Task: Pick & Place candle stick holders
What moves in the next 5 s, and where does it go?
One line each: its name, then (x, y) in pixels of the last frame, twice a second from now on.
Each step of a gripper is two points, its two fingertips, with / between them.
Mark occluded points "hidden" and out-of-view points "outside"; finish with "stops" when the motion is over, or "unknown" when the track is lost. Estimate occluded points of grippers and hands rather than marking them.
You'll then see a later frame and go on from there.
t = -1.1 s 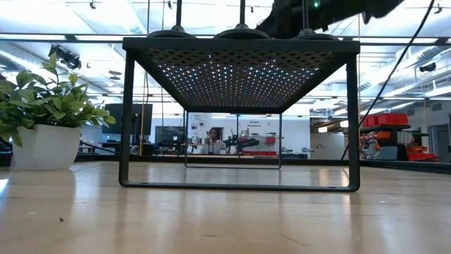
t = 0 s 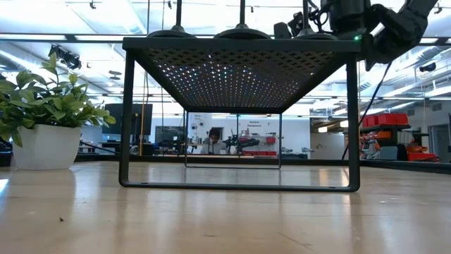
robot's left gripper: outside outside outside outside outside outside outside outside (111, 39)/(102, 27) (122, 63)/(114, 53) (123, 71)/(116, 64)
robot's right gripper: (251, 69)/(255, 74) (250, 72)/(255, 77) (249, 72)/(255, 79) (249, 68)/(253, 74) (247, 65)/(255, 75) (258, 18)/(264, 36) outside outside (360, 9)/(353, 31) (356, 37)/(348, 56) (352, 65)/(346, 80)

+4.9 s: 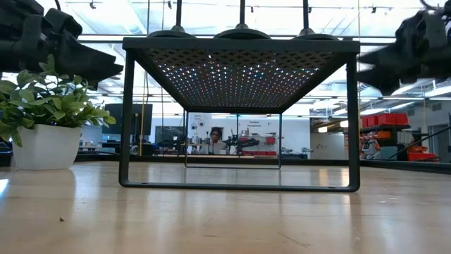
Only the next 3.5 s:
robot's left gripper: (123, 68)/(116, 60) (129, 74)/(122, 67) (127, 65)/(117, 55) (124, 59)/(114, 46) (118, 29)/(107, 14) stops
robot's right gripper: (354, 59)/(347, 74) (350, 68)/(346, 83) stops

